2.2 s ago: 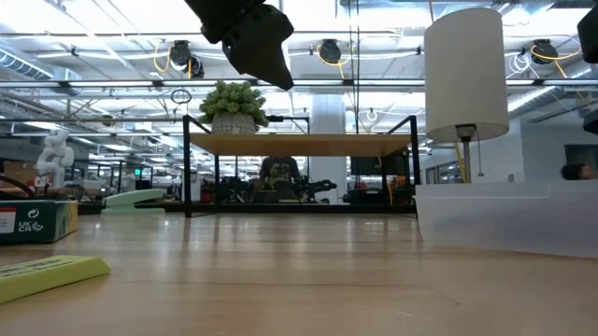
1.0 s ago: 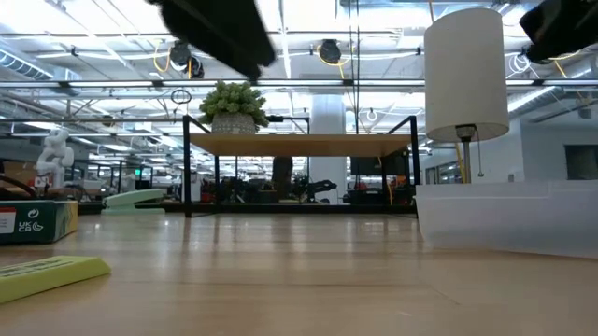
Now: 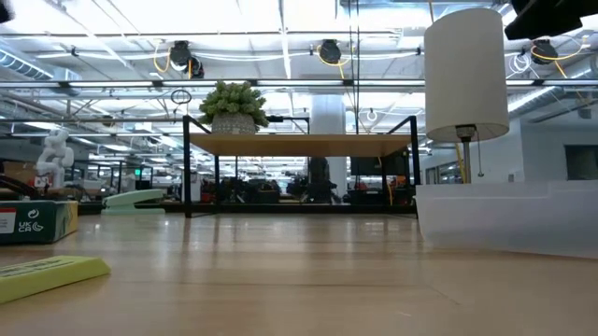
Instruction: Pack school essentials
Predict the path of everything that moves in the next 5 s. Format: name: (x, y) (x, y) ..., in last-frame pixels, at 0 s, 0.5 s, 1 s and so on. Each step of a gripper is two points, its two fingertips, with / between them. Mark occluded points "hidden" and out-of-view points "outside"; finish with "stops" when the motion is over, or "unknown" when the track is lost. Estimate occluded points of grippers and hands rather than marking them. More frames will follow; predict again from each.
teal sticky note pad: hidden hidden hidden hidden hidden (8, 240) (79, 242) (164, 238) (181, 237) (184, 237) (186, 234)
green and yellow crayon box: (21, 222) (21, 222) (21, 222) (21, 222) (21, 222) (21, 222) hidden (62, 222) stops
robot's left gripper: outside outside outside outside outside outside (17, 266)/(19, 259) (128, 260)/(141, 256) (131, 260)/(144, 256) stops
robot's right gripper: (558, 11)/(512, 33) (553, 12)/(509, 33) (520, 7)/(486, 29) (481, 2)/(449, 32) outside/(322, 18) outside/(173, 19) (197, 127)/(188, 115) (254, 201)/(232, 176) (252, 253)/(220, 204) (246, 246)/(224, 207) (245, 234)/(224, 196)

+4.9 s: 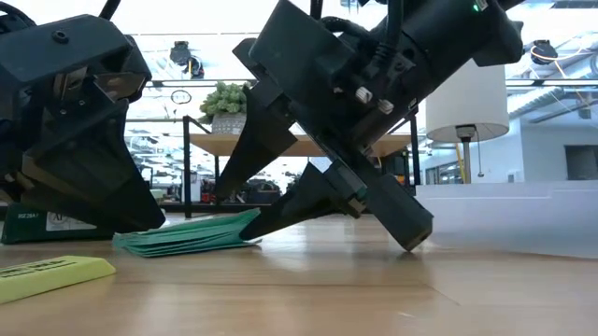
teal sticky note pad: (186, 234) (187, 231) (182, 226) (178, 221) (177, 214) (181, 214) (193, 198) (199, 199) (282, 167) (366, 135) (447, 109)
robot's left gripper: (134, 259)/(145, 257) (134, 259)/(145, 257) (140, 242)/(151, 238) (155, 195)/(164, 186) (196, 123)/(200, 111) (204, 150)/(208, 158) (205, 138)/(198, 156) (202, 147)/(195, 172) (191, 124)/(188, 143) (169, 107)/(167, 116) (172, 109)/(172, 116)
robot's right gripper: (245, 234)/(225, 196) (241, 227)/(228, 202) (239, 220)/(234, 211) (236, 216)/(236, 215) (236, 208)/(236, 207) (235, 190)/(235, 190) (242, 167)/(242, 167) (244, 172)/(243, 172) (277, 142)/(277, 142) (338, 83)/(338, 83) (455, 26)/(455, 26)

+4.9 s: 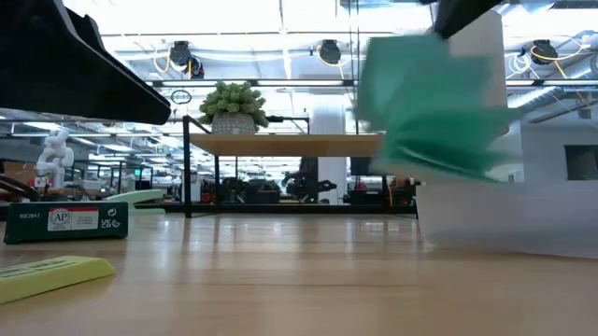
teal sticky note pad: (433, 110) (489, 140) (500, 151) (494, 170) (488, 188) (488, 188) (493, 184) (497, 186) (492, 192) stops
robot's left gripper: (170, 108)/(170, 116) (183, 113)/(188, 121) (200, 124)/(209, 132) (201, 123)/(209, 131) (200, 125)/(209, 132) (203, 124)/(212, 130) (219, 140)/(233, 148) (221, 144)/(235, 152) (200, 81)/(206, 62) (104, 135)/(99, 107) (137, 171)/(136, 162)
robot's right gripper: (435, 38)/(435, 38) (511, 63)/(511, 63) (518, 90)/(518, 90) (532, 93)/(532, 93) (541, 83)/(509, 93) (474, 115)/(462, 119) (461, 170)/(460, 170) (466, 194)/(466, 194) (475, 74)/(475, 74) (504, 41)/(504, 41) (497, 61)/(497, 61)

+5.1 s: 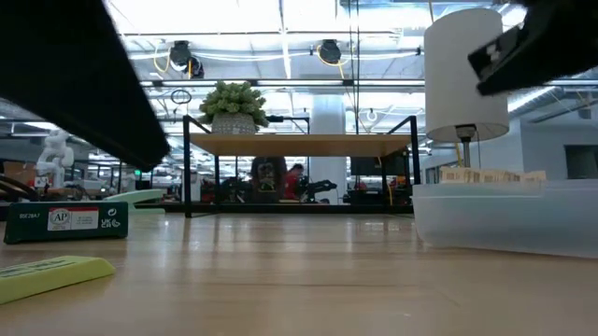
teal sticky note pad: (492, 192) (494, 199) (495, 205) (495, 212) stops
green and yellow crayon box: (66, 222) (66, 222) (66, 222) (66, 222) (66, 222) (66, 222) (90, 221) (164, 217) stops
robot's left gripper: (158, 164)/(164, 156) (197, 161)/(215, 154) (204, 162)/(222, 156) (147, 122)/(160, 125) (129, 131)/(139, 136) outside outside (210, 207)/(212, 213) (164, 142)/(167, 151) (132, 184)/(141, 186) (174, 193)/(183, 194)
robot's right gripper: (482, 84)/(482, 84) (455, 143)/(455, 143) (457, 176)/(457, 176) (470, 124)/(470, 124) (438, 100)/(438, 100) (439, 99)/(439, 99) (443, 98)/(443, 98) (422, 102)/(422, 103) (378, 113)/(374, 123) (315, 118)/(313, 130) (237, 164)/(243, 165)

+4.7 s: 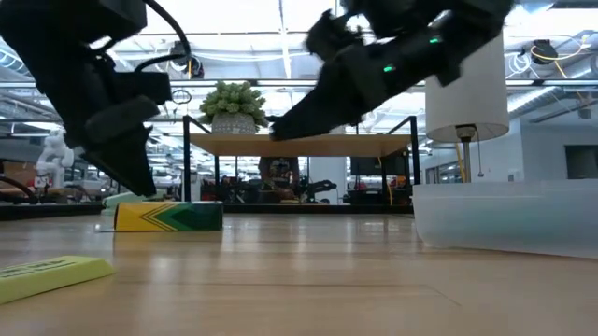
green and yellow crayon box: (167, 217) (167, 217) (167, 217) (171, 217) (179, 217) (183, 217) (184, 217) (183, 217) (187, 217) stops
robot's left gripper: (145, 193)/(154, 196) (188, 177)/(196, 177) (109, 183)/(117, 183) (116, 210)/(123, 211) (128, 216)/(135, 218) (125, 220)/(132, 221) (128, 219)/(135, 220) (132, 218)/(138, 218) (138, 215)/(145, 214) (137, 217)/(144, 215) (132, 220)/(138, 218)
robot's right gripper: (276, 128)/(277, 135) (233, 170)/(242, 169) (219, 155)/(226, 158) (195, 187)/(207, 184) (202, 195)/(214, 194) (205, 199)/(214, 200) (213, 206)/(217, 203) (220, 217)/(224, 212) (220, 223)/(223, 215) stops

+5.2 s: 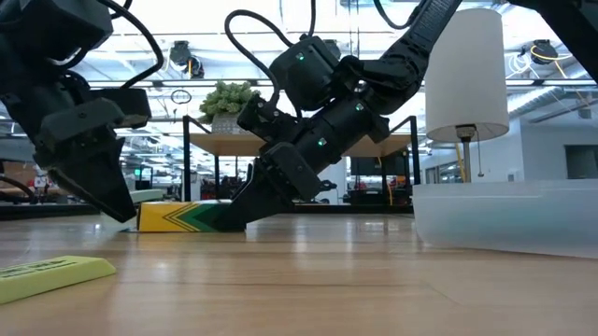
green and yellow crayon box: (192, 217) (203, 202) (259, 157) (315, 112) (410, 66) (514, 21) (559, 49) (549, 114) (543, 172) (545, 191) (544, 193)
robot's left gripper: (128, 220)/(133, 218) (118, 221)/(121, 220) (110, 222)/(114, 221) (116, 218)/(120, 217) (137, 205)/(141, 201) (163, 178)/(168, 171) (176, 169)/(182, 162) (181, 164)/(187, 156) (182, 163)/(188, 154) (182, 163)/(188, 154) (195, 134)/(199, 118)
robot's right gripper: (220, 224)/(224, 217) (229, 206)/(231, 202) (269, 160)/(264, 165) (330, 97)/(320, 121) (432, 48)/(412, 87) outside/(522, 50) outside outside/(590, 153) (572, 161)/(550, 176) (592, 160)/(559, 182) (564, 57)/(524, 107)

